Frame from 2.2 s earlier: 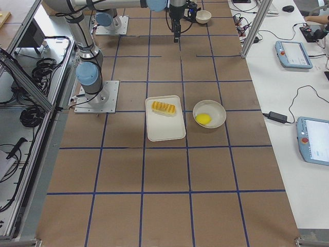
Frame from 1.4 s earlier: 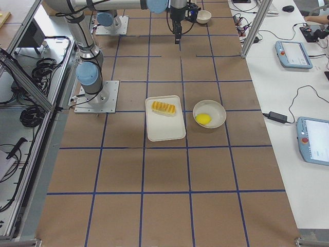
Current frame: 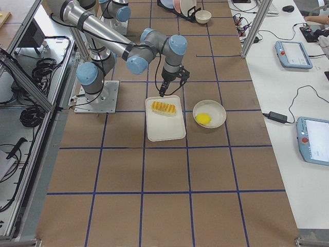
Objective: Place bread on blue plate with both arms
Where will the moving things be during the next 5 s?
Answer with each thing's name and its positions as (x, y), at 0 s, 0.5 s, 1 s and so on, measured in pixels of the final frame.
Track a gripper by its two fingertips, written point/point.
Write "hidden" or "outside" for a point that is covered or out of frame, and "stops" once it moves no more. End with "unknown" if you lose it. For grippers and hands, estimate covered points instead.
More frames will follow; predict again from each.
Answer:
yellow striped bread: (163, 108) (163, 108) (163, 108) (163, 108) (163, 108) (163, 107) (163, 106) (169, 99) (176, 92) (179, 81) (180, 68)
blue plate: (167, 2) (167, 2) (167, 2) (167, 2) (167, 2) hidden hidden hidden (177, 9) (179, 20) (181, 38)
left gripper (near arm): (161, 96)/(162, 93) (164, 102)/(165, 98) (167, 107)/(169, 103) (168, 110)/(170, 106) (166, 111)/(168, 107) (166, 110)/(167, 106) (165, 109)/(166, 105) (172, 102)/(173, 97) (180, 94)/(180, 90) (183, 83)/(183, 79) (185, 69)/(184, 65)

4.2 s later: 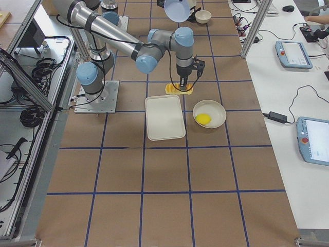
yellow striped bread: (179, 89) (180, 76) (180, 63) (180, 55) (176, 54) (177, 53) (180, 52) (182, 54) (184, 56) stops
blue plate: (177, 9) (180, 27) (182, 44) (183, 55) stops
left gripper (near arm): (182, 91)/(183, 87) (184, 77)/(184, 74) (186, 63)/(184, 60) (186, 54)/(183, 51) (183, 53)/(180, 50) (184, 51)/(181, 49) (187, 51)/(184, 49) (189, 50)/(186, 47) (190, 49)/(187, 46) (194, 45)/(191, 42) (204, 36)/(202, 34)

